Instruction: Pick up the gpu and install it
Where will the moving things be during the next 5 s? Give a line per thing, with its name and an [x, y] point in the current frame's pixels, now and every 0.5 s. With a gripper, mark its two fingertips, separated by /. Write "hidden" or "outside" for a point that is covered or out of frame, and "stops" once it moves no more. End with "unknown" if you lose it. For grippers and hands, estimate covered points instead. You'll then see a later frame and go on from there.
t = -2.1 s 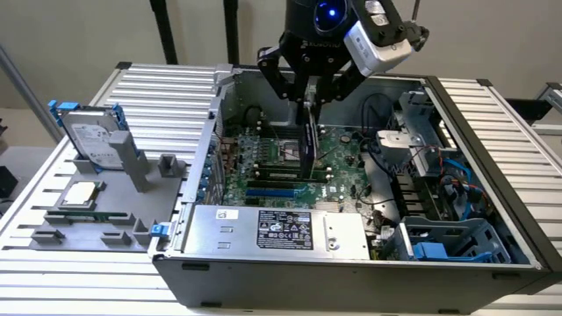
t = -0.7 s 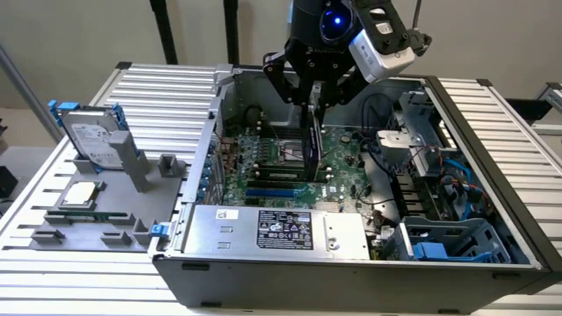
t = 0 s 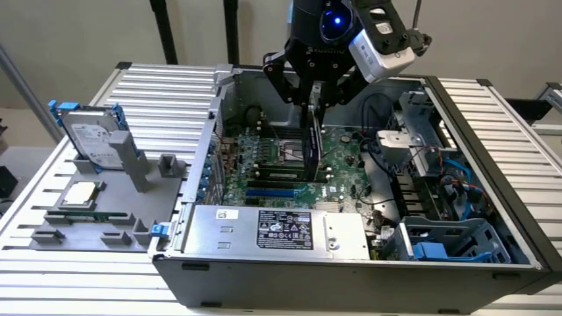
gripper: [311, 124]/[311, 124] [311, 124]/[311, 124] [310, 125]/[310, 125] [310, 127]/[310, 127] [309, 128]/[309, 128] [308, 129]/[308, 129] [308, 131]/[308, 131] [307, 133]/[307, 133] [307, 135]/[307, 135] stops

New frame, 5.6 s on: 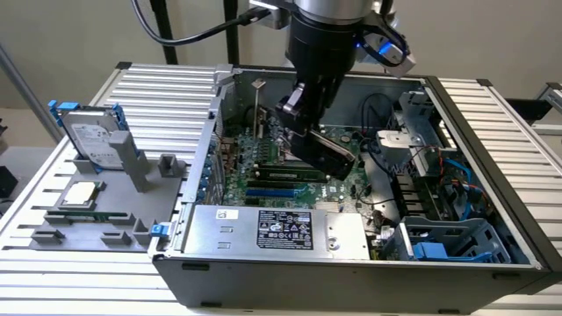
graphics card: [303, 144] [303, 145] [302, 146] [302, 147] [302, 148] [302, 150] [301, 152] [298, 156] [291, 158] [284, 160] [280, 163]
gripper: [305, 140]/[305, 140] [305, 142]/[305, 142] [305, 144]/[305, 144] [305, 145]/[305, 145] [304, 147]/[304, 147] [304, 149]/[304, 149] [305, 152]/[305, 152] [302, 156]/[302, 156] [294, 158]/[294, 158] [287, 158]/[287, 158] [280, 160]/[280, 160]

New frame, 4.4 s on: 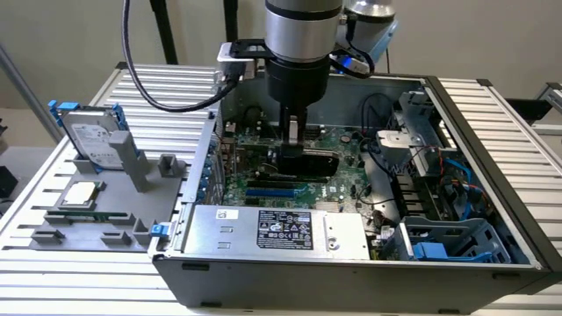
graphics card: [284, 160] [281, 162] [277, 164] [274, 167] [272, 169] [271, 172] [270, 174] stops
gripper: [288, 158]/[288, 158] [281, 159]/[281, 159] [279, 161]/[279, 161] [277, 165]/[277, 165] [276, 168]/[276, 168] [276, 172]/[276, 172] [275, 174]/[275, 174] stops

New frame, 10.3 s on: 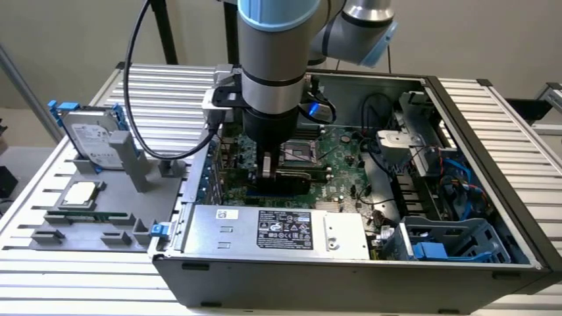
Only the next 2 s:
gripper: [268, 180]/[268, 180] [268, 181]/[268, 181] [268, 182]/[268, 182] [267, 182]/[267, 182] [269, 154]/[266, 194]

